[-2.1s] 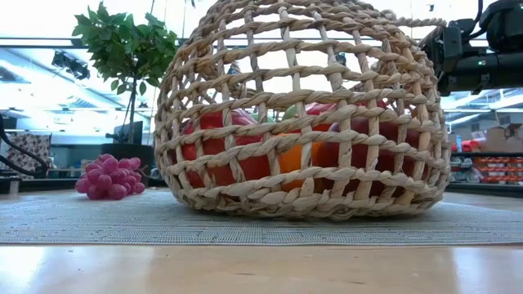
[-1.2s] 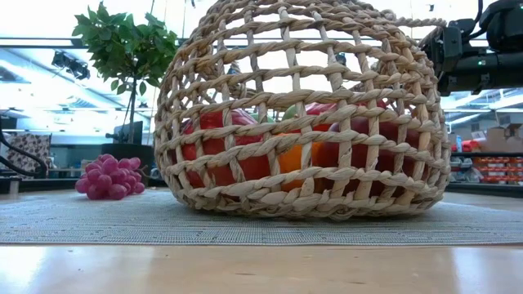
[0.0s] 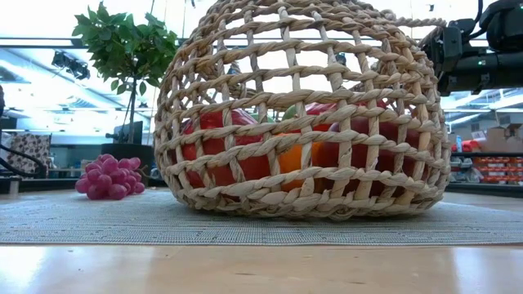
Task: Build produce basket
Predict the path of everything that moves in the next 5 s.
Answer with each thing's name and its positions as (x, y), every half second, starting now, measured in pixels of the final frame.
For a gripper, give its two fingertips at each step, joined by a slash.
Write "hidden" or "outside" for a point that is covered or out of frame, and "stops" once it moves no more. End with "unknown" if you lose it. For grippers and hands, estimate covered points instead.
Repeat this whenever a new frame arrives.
robot's left gripper: (289, 6)/outside outside outside outside outside outside outside outside outside outside/(255, 3) outside

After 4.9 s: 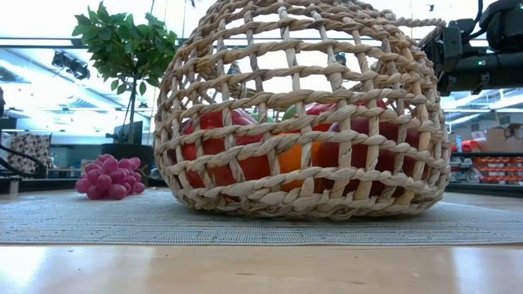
robot's left gripper: outside/(260, 2) outside outside outside outside (272, 1)/(262, 3) (271, 28)/(258, 30) outside outside outside outside

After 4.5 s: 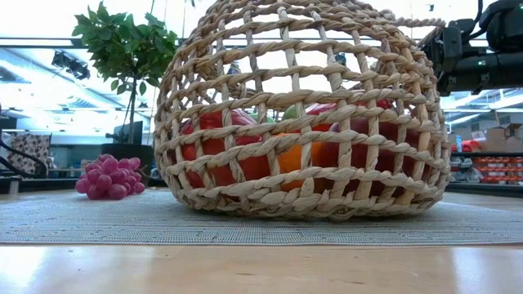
robot's left gripper: outside outside (118, 37)/(117, 35) (110, 101)/(104, 95) (114, 129)/(101, 122) (109, 153)/(97, 155) (104, 159)/(109, 156) (117, 145)/(128, 141) (101, 150)/(116, 145) stops

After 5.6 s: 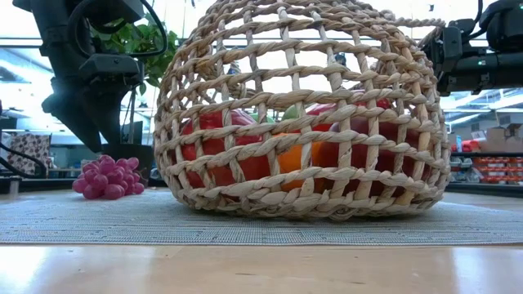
robot's left gripper: (98, 151)/(113, 146) (96, 152)/(111, 146) (96, 152)/(109, 146) (130, 138)/(125, 139) (136, 120)/(120, 122) (131, 116)/(104, 122) (118, 104)/(91, 106) (106, 105)/(58, 115) (99, 101)/(44, 117) (110, 158)/(67, 170) (108, 166)/(64, 176)

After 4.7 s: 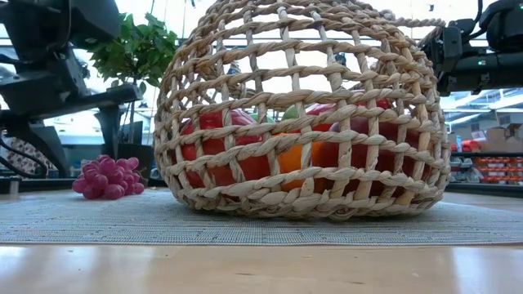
purple grape bunch: (108, 178) (108, 179) (107, 180) (107, 180) (107, 180) (109, 178) (115, 169) (127, 149) (129, 98) (142, 20) (179, 3)
robot's left gripper: (112, 162)/(68, 173) (106, 167)/(61, 176) (102, 185)/(58, 191) (103, 187)/(62, 194) (102, 187)/(74, 192) (106, 184)/(83, 191) (109, 178)/(88, 186) (135, 139)/(116, 145) (133, 89)/(119, 90) outside outside

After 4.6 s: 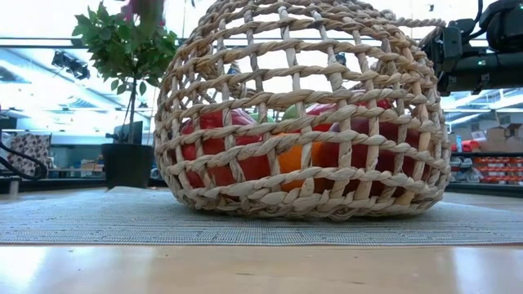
purple grape bunch: (145, 3) (187, 4) (229, 4) (263, 4) (264, 7) (254, 29) (263, 17) (288, 12) (317, 42) (343, 81) (353, 94)
robot's left gripper: outside outside outside outside outside (260, 11)/(254, 17) outside/(252, 11) outside (316, 39)/(313, 35) (331, 54)/(325, 53) outside

